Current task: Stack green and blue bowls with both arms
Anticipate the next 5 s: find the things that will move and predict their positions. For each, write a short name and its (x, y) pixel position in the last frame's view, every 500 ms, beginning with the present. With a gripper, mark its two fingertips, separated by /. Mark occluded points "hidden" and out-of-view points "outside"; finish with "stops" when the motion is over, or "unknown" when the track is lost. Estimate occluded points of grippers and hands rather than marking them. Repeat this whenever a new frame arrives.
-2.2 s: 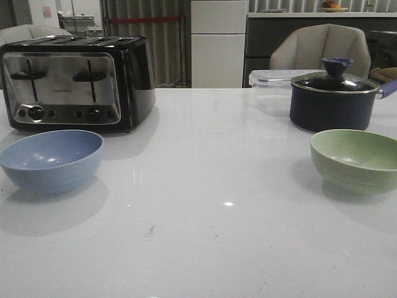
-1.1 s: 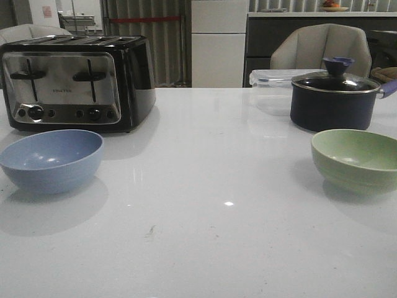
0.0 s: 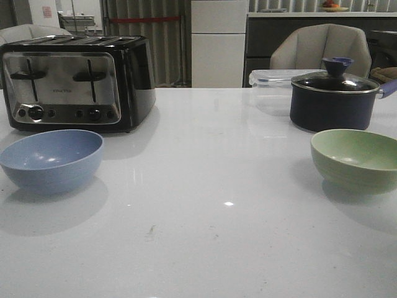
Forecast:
green bowl: (358, 161) (358, 161) (358, 161) (358, 161) (292, 138) (224, 114) (185, 146) (195, 194) stops
robot's right gripper: outside outside outside outside outside (279, 73)/(291, 73) (219, 164)/(230, 161) (212, 183)/(237, 173) (249, 35)/(281, 30) outside outside

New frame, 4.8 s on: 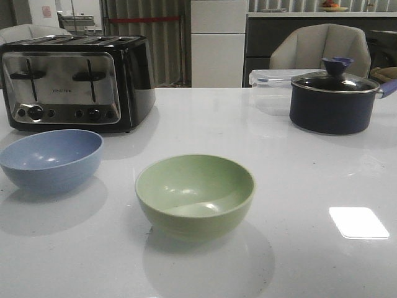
blue bowl: (51, 161) (51, 161) (51, 161) (67, 117) (87, 60) (172, 74) (202, 153) (194, 177) stops
robot's left gripper: outside outside outside/(29, 158) (14, 168)/(26, 167) (33, 65)/(41, 66) (143, 62)/(150, 63) (168, 138)/(175, 140) (161, 152)/(178, 159) (148, 90)/(173, 98) (25, 13)/(51, 20) outside

